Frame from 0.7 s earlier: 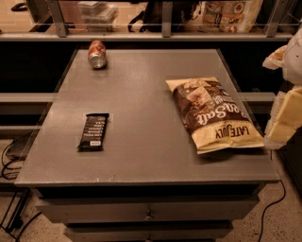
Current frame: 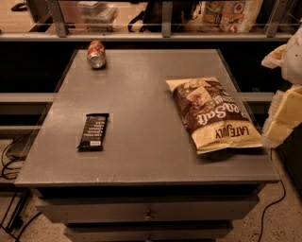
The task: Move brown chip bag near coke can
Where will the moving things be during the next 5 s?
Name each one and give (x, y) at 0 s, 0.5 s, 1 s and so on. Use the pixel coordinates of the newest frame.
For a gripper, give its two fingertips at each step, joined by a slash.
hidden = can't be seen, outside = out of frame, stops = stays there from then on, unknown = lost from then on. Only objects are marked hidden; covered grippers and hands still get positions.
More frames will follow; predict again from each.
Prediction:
brown chip bag: (213, 115) (213, 115) (213, 115) (213, 115) (213, 115) (212, 114) (209, 110) (209, 102) (206, 91) (201, 81) (197, 82)
robot gripper: (268, 145)/(264, 130) (248, 139)/(246, 125) (228, 134)/(227, 120) (222, 138)/(222, 122) (215, 141)/(218, 124) (212, 142)/(216, 126) (209, 136)/(213, 126) (209, 120)/(212, 114) (205, 99)/(207, 93) (199, 81)/(201, 76) (195, 81)/(197, 76)

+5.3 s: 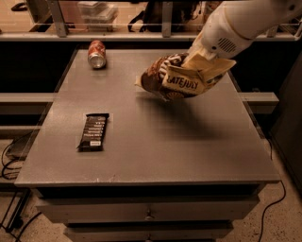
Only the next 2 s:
brown chip bag: (183, 76) (166, 67) (151, 60) (142, 59) (136, 58)
robot gripper: (180, 75)/(183, 70) (164, 64)/(167, 60) (150, 56)/(152, 52) (140, 54)/(142, 50) (134, 54)/(137, 50)

